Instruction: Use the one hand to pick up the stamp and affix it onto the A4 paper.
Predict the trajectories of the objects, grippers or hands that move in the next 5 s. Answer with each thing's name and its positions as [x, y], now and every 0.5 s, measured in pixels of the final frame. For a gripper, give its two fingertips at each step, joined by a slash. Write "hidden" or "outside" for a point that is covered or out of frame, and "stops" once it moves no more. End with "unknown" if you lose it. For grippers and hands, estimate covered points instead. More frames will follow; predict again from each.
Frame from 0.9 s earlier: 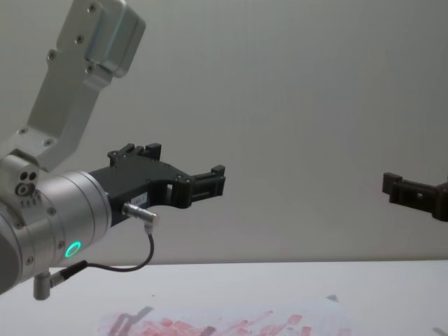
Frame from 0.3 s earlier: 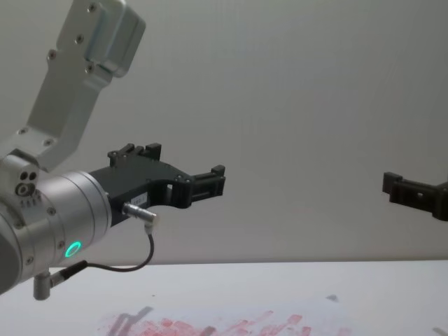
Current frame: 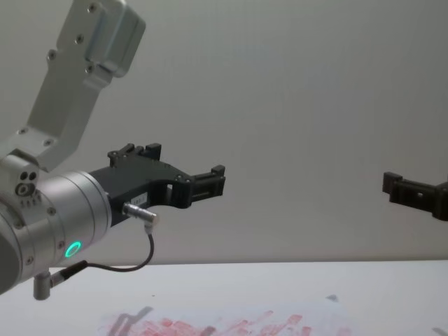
wooden block stamp: hidden hidden hidden hidden hidden hidden hidden hidden [441, 300] [398, 296] [332, 299]
right gripper: [386, 181]/[447, 164] [388, 183]/[447, 165] [423, 226]/[447, 209] outside outside outside outside outside [436, 302]/[447, 295] [393, 297]/[408, 290] [327, 300]/[346, 291]

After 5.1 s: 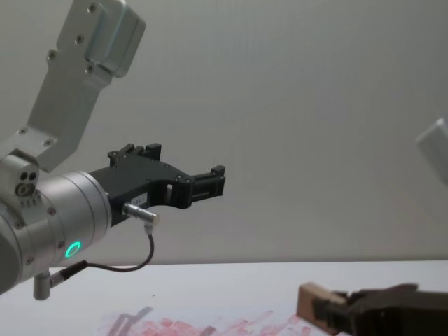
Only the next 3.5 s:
wooden block stamp: [322, 309] [301, 335] [310, 325] [349, 299] [388, 272] hidden hidden hidden
right gripper: [316, 309]/[336, 300] [297, 335]/[316, 335] [306, 325]/[326, 324] [344, 299]/[364, 295] [382, 273]/[403, 266] outside outside outside

